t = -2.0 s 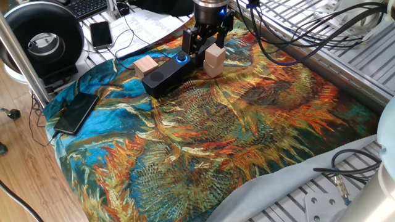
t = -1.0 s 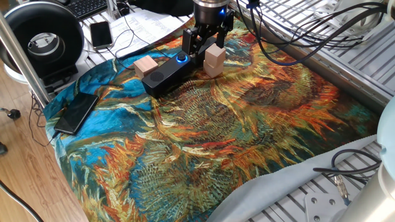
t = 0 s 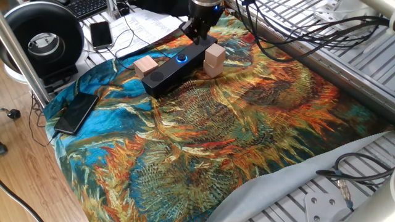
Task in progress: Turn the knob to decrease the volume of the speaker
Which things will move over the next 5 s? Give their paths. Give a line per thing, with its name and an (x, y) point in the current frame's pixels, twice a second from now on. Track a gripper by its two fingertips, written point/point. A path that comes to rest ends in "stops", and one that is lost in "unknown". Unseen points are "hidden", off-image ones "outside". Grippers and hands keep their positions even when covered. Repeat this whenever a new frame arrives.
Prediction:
gripper: (199, 42)/(199, 41) (195, 50)/(196, 50) (198, 62)/(199, 62) (194, 58)/(194, 58) (194, 54)/(195, 53) (192, 50)/(193, 49) (194, 48)/(194, 48) (191, 48)/(192, 48) (193, 57)/(194, 57) (191, 61)/(192, 61) (199, 66)/(202, 64)

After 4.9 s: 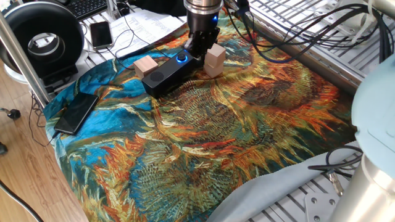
gripper: (197, 65)/(200, 64) (201, 65)/(205, 62) (201, 58)/(205, 52) (193, 52)/(197, 46) (186, 50)/(190, 44) (182, 47)/(186, 41) (176, 43)/(181, 37) (176, 45)/(182, 39) (181, 49)/(186, 43) (181, 51)/(185, 44) (182, 51)/(183, 42)

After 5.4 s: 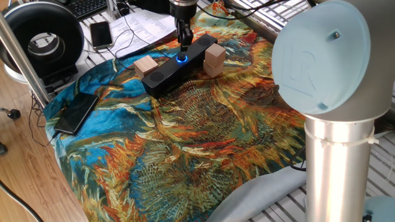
gripper: (184, 51)/(181, 43) (183, 52)/(178, 44) (182, 54)/(179, 46) (182, 56)/(180, 48) (185, 59)/(182, 51) (185, 61)/(182, 53) (184, 61)/(181, 53) (181, 61)/(179, 53) stops

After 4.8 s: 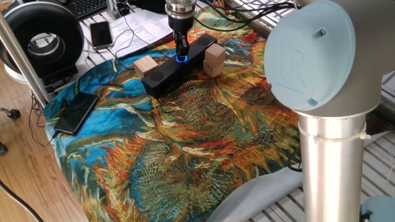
gripper: (181, 61)/(179, 53) (180, 61)/(179, 55) (181, 60)/(179, 54) (181, 60)/(178, 54) (181, 61)/(177, 55) (186, 60)/(181, 54) (187, 61)/(182, 56) (188, 61)/(182, 56) stops

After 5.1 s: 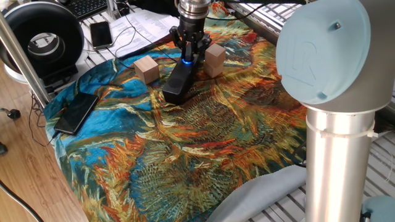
gripper: (190, 61)/(183, 58) (194, 57)/(187, 55) (194, 60)/(188, 59) (197, 59)/(190, 59) (204, 56)/(187, 57) (204, 54)/(191, 54) (198, 51)/(194, 50) (193, 47)/(192, 47) (187, 42)/(187, 41) (184, 41)/(184, 40) (182, 40)/(182, 40)

